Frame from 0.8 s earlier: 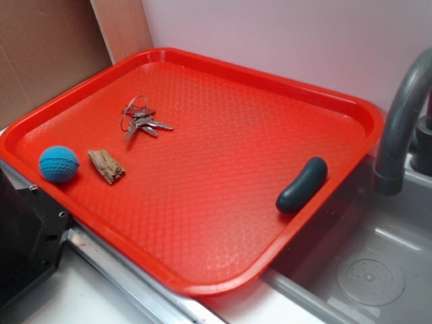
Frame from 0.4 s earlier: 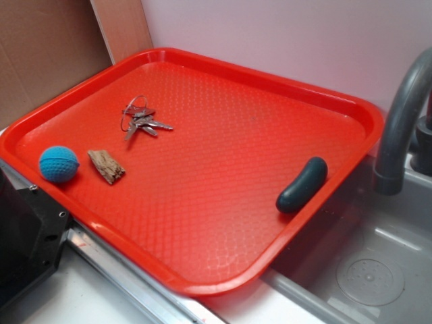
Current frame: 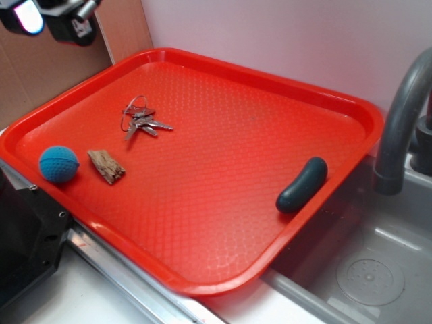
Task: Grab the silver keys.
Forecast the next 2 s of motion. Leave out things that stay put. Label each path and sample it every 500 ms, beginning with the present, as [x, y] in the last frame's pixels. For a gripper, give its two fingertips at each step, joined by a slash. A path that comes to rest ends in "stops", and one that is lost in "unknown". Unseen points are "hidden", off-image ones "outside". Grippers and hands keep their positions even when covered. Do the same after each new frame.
robot's right gripper: [36, 30]/[79, 36] [99, 75]/[140, 77] [131, 104]/[173, 106] [131, 114]/[162, 120] [141, 123]/[153, 126]

